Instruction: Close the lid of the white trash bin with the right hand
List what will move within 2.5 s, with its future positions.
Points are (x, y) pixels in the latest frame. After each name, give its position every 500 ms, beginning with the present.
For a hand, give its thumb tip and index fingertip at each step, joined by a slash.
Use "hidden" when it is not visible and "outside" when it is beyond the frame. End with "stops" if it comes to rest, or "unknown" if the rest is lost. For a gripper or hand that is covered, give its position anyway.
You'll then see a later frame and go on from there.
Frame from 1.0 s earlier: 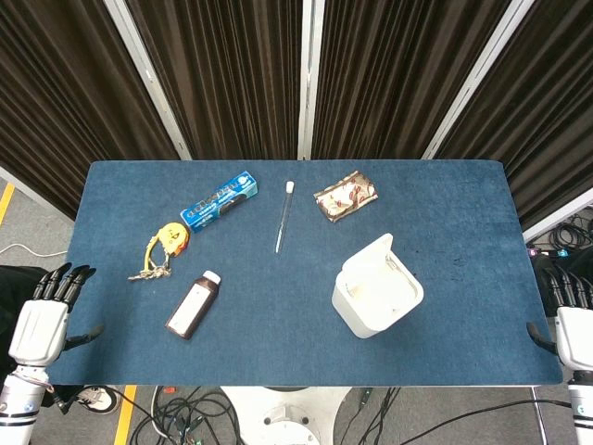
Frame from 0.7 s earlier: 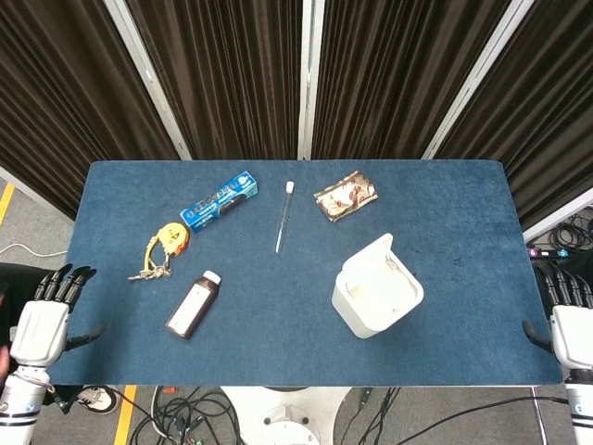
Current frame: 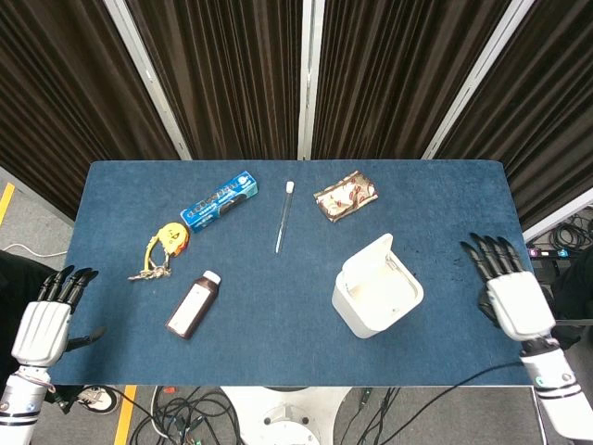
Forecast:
white trash bin lid: (368, 261) (368, 261) (369, 263) (372, 275) (378, 284) (379, 286)
right hand: (480, 304)/(461, 243) (403, 281)/(363, 228) (386, 292)/(347, 244) (404, 317)/(363, 268) (412, 337)/(373, 294) (413, 340)/(374, 299)

